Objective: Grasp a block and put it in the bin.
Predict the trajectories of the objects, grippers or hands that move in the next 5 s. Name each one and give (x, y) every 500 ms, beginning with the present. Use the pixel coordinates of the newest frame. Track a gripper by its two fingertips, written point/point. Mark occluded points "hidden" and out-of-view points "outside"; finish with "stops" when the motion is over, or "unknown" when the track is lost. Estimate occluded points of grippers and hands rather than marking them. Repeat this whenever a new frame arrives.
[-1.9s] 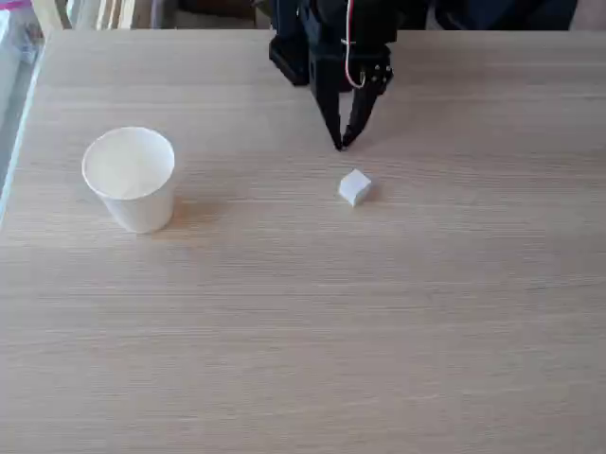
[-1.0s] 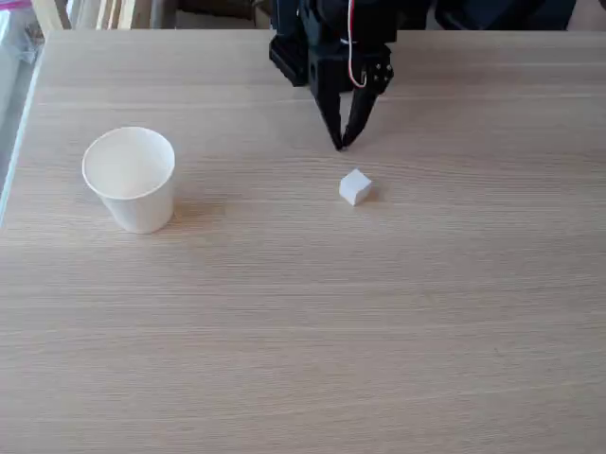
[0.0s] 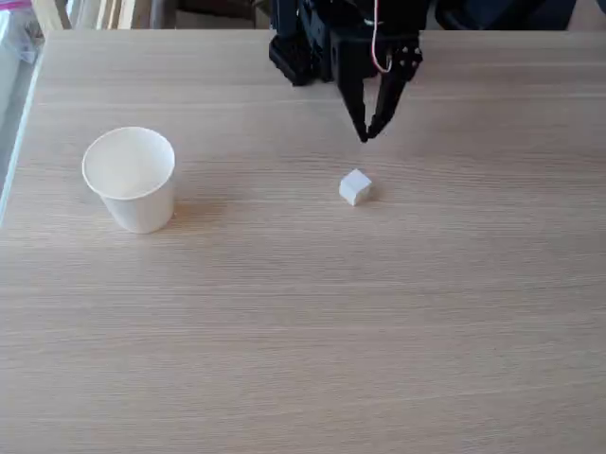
gripper: (367, 141)/(368, 141) (371, 129)/(378, 127) (367, 140)/(386, 132) (367, 162)/(387, 154) (360, 176)/(380, 168) (356, 187)/(378, 178) (350, 190)/(376, 179) (346, 190)/(373, 180) (348, 195)/(374, 185) (349, 197)/(368, 189) (347, 196)/(360, 191)

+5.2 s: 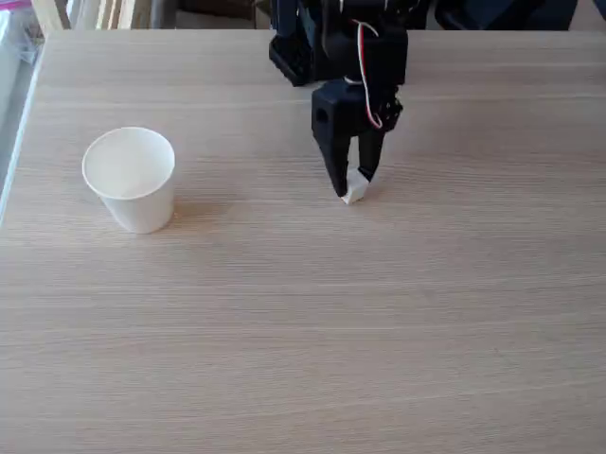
small white cube: (353, 186) (345, 191) (315, 157) (243, 173) (166, 178) (124, 161) (129, 171) (141, 193) stops
gripper: (345, 197)/(357, 192) (336, 202)/(350, 199) (304, 163)/(322, 164) (230, 181)/(248, 187) (157, 181)/(173, 189) (113, 161)/(128, 170) (113, 157)/(133, 169) (115, 158)/(145, 174) (159, 173)/(159, 173) (313, 165)/(313, 165) (342, 155)/(342, 155)

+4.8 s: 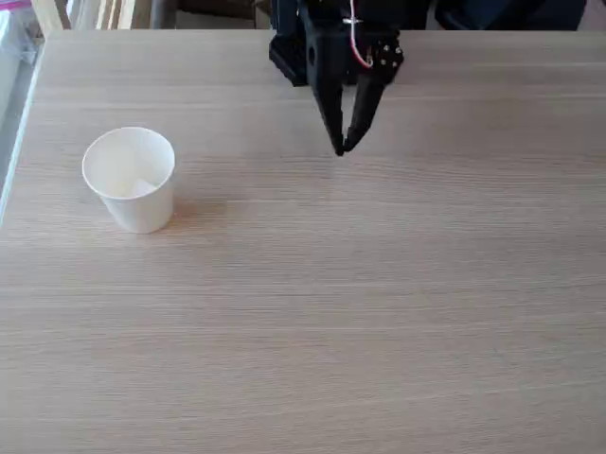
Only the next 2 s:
gripper: (344, 156)/(344, 156) (340, 155)/(340, 155) (340, 146)/(340, 146) stops

